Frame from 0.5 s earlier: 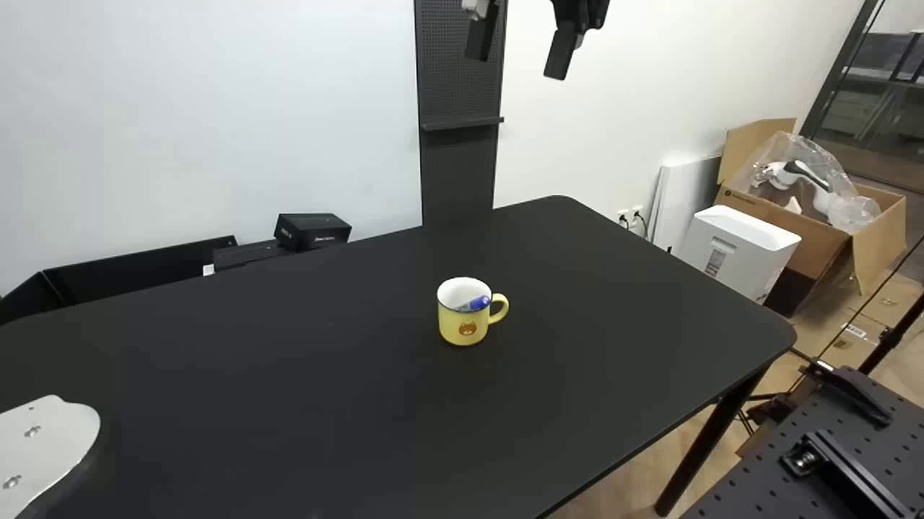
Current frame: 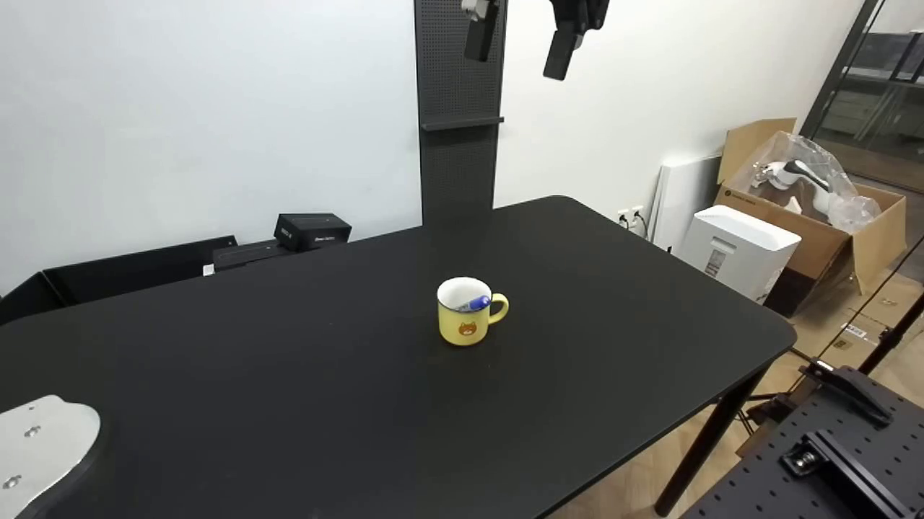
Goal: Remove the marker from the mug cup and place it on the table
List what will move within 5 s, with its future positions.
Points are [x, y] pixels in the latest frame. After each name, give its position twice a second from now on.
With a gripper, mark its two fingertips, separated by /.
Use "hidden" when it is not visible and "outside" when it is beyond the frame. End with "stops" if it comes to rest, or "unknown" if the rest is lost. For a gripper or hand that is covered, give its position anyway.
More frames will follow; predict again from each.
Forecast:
gripper: [549, 76]/[477, 59] [547, 77]/[476, 62] [530, 112]/[472, 114] [535, 174]/[487, 187] [534, 204]/[488, 222] [512, 201]/[466, 217] [517, 236]/[474, 255] [527, 275]/[486, 296] [526, 292]/[485, 314] [514, 280]/[473, 301] [509, 285]/[469, 306]

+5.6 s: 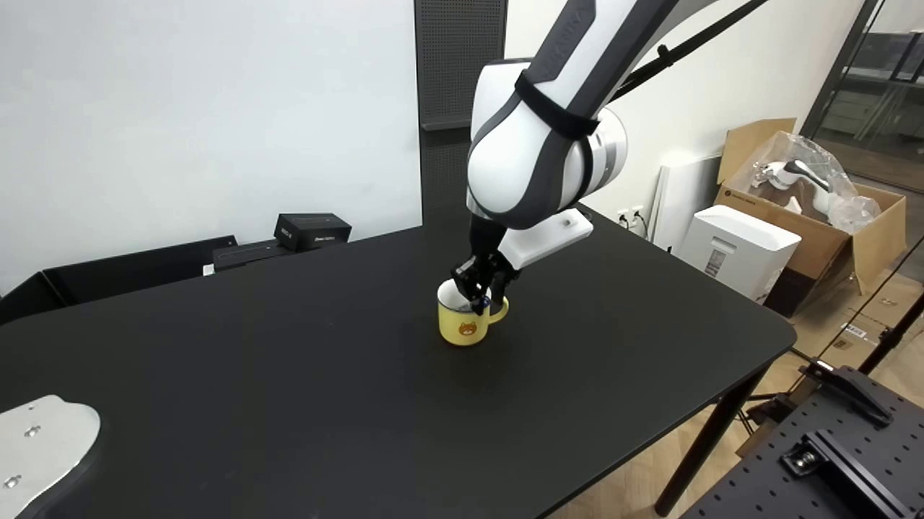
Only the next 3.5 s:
blue-capped marker: [468, 308] [466, 303] [439, 265] [413, 238] [413, 276] [438, 306] [459, 325] [467, 349]
yellow mug: [468, 311] [467, 311] [450, 304] stops
gripper: [496, 301]/[478, 310] [489, 301]/[480, 306] [465, 263]/[456, 268] [443, 235]/[433, 240] [441, 275]/[432, 280] [474, 300]/[467, 306] [490, 320]/[483, 326] [498, 317]/[480, 332]

